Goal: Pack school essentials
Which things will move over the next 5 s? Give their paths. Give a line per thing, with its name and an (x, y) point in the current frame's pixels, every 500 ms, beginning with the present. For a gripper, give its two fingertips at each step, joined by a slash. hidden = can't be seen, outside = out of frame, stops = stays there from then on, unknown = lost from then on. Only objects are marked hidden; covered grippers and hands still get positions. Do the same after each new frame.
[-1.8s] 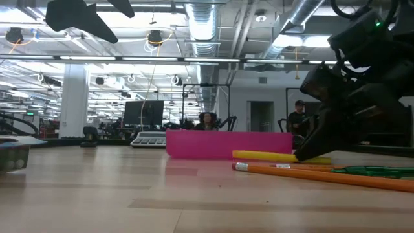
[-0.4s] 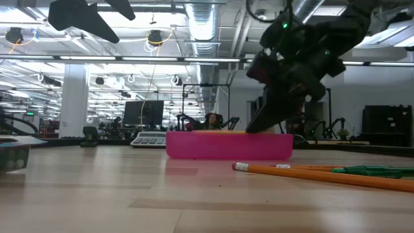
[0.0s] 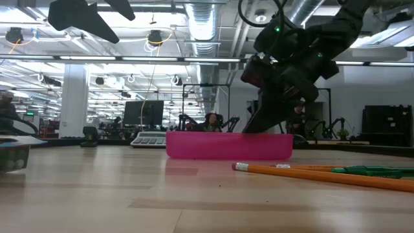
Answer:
orange pencil: (346, 169) (346, 169) (345, 169) (344, 169) (343, 169) (343, 169) (342, 170) (331, 167) (318, 162) stops
orange pencil: (331, 177) (331, 177) (331, 177) (331, 177) (331, 177) (331, 177) (330, 177) (366, 219) hidden hidden hidden
green pen: (388, 172) (388, 172) (388, 172) (388, 172) (388, 172) (387, 171) (382, 171) stops
robot's left gripper: (119, 42)/(132, 21) (119, 42)/(133, 21) (120, 42)/(133, 21) (119, 42)/(134, 21) (120, 48)/(136, 29) (123, 50)/(139, 33) (122, 52)/(139, 35) (122, 52)/(139, 35) (125, 52)/(142, 36) (126, 52)/(143, 38) (127, 58)/(144, 44)
robot's right gripper: (244, 135)/(243, 136) (278, 86)/(271, 98) (412, 121)/(387, 134) outside outside outside outside (412, 186)/(411, 186) (341, 143)/(341, 143) (354, 132)/(349, 134) (370, 167)/(359, 165)

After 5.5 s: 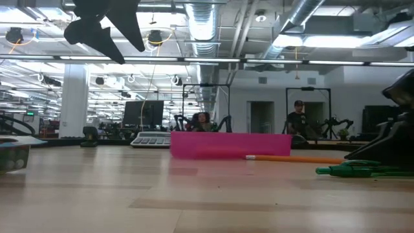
orange pencil: (315, 160) (315, 159) (289, 104) (258, 107) (237, 122) hidden hidden hidden hidden hidden hidden
robot's right gripper: (363, 175)/(361, 174) (371, 165)/(371, 165) (330, 102)/(329, 102) (282, 105)/(281, 105) (264, 118)/(263, 118) (246, 128)/(245, 128) (249, 124)/(245, 122) (336, 78)/(320, 94) outside/(401, 115) outside outside

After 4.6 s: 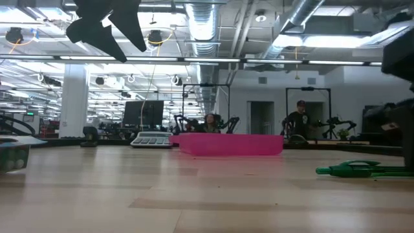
green pen: (378, 171) (375, 169) (360, 165) (352, 165) (352, 165) (352, 165) (350, 164) (327, 140) (285, 108) (261, 99) hidden
robot's right gripper: outside outside (350, 128)/(349, 128) (323, 94)/(322, 94) outside/(387, 136) (408, 182)/(385, 178) (397, 182)/(395, 181) (365, 146)/(363, 146) (308, 100)/(307, 100) (263, 101)/(262, 101) (232, 121)/(231, 120)

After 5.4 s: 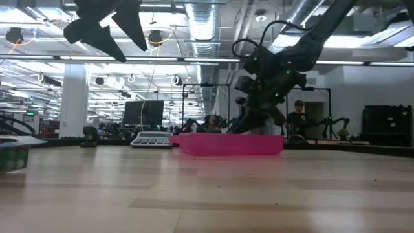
robot's left gripper: (126, 62)/(145, 51) (126, 61)/(145, 51) (126, 61)/(145, 51) (127, 61)/(144, 52) (127, 60)/(143, 52) (125, 62)/(140, 54) (125, 62)/(140, 55) (125, 61)/(141, 54) (126, 60)/(143, 53) (126, 62)/(144, 54) (127, 76)/(146, 72)
robot's right gripper: (233, 134)/(232, 133) (238, 129)/(234, 127) (309, 22)/(293, 37) outside/(373, 45) outside outside outside (274, 143)/(273, 143) (259, 83)/(258, 83) (305, 68)/(305, 68) (390, 95)/(363, 102)

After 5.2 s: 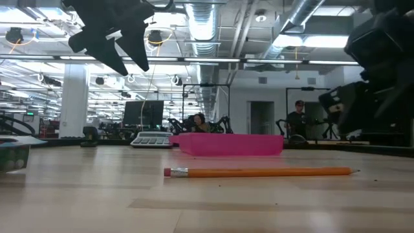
orange pencil: (261, 172) (261, 172) (261, 172) (264, 170) (274, 168) (274, 168) (274, 167) (275, 166) (274, 144) (265, 111) (249, 110)
robot's right gripper: (387, 116)/(348, 125) (364, 171)/(327, 168) (319, 195)/(311, 193) (310, 174)/(309, 174) (307, 108)/(304, 109) (352, 162)/(333, 163) (344, 195)/(328, 190) (344, 193)/(341, 192) (334, 151)/(333, 152) (294, 100)/(293, 100) (268, 106)/(267, 106)

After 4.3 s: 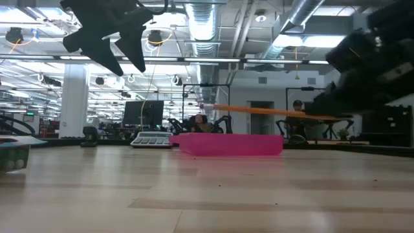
orange pencil: (272, 112) (256, 111) (240, 125) (232, 135) hidden hidden hidden hidden hidden hidden hidden
robot's left gripper: (123, 75)/(143, 72) (124, 74)/(144, 70) (123, 73)/(144, 70) (124, 72)/(144, 69) (121, 75)/(141, 72) (67, 75)/(73, 62) outside outside outside outside outside
robot's right gripper: (308, 110)/(307, 110) (282, 108)/(282, 108) (253, 117)/(252, 117) (245, 131)/(244, 130) (251, 110)/(248, 114) (321, 55)/(310, 70) (254, 63)/(254, 90) (183, 84)/(190, 119) (70, 81)/(85, 125) (17, 85)/(41, 134) (55, 97)/(76, 139)

